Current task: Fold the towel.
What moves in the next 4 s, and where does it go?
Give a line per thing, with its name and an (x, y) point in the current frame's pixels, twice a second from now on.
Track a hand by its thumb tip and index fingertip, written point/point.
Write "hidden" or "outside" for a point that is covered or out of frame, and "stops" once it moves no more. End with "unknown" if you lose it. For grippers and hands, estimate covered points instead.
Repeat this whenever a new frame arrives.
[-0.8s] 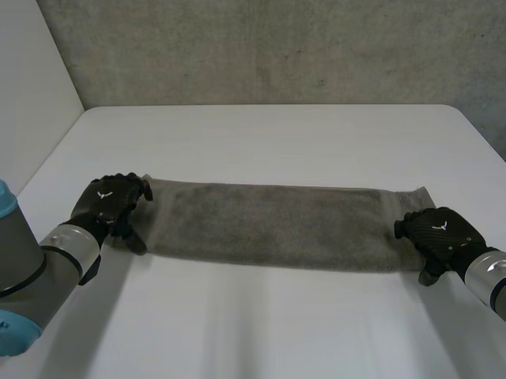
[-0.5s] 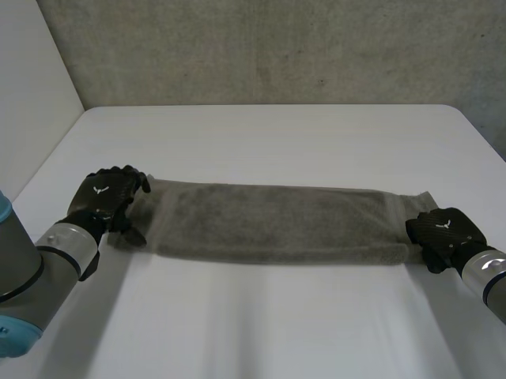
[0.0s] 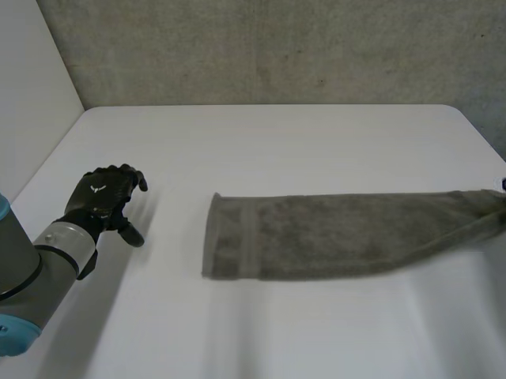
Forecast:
gray towel: (354, 235) (295, 235) (283, 235) (283, 235) (280, 235) (281, 235) (307, 246) (298, 253) (297, 259)
left black robot hand: (139, 243)/(145, 189) (140, 241)/(145, 187) (144, 244)/(149, 190) (224, 235)/(236, 179) (229, 234)/(233, 181) (208, 252)/(207, 199) (191, 241)/(187, 186) (186, 185)/(175, 124) (237, 208)/(232, 146)
right black robot hand: outside (227, 254)/(207, 227) (327, 269)/(300, 216) (362, 282)/(337, 227) (368, 284)/(345, 235) (372, 279)/(349, 235) (408, 281)/(381, 238) (302, 281)/(278, 239) (309, 244)/(280, 167)

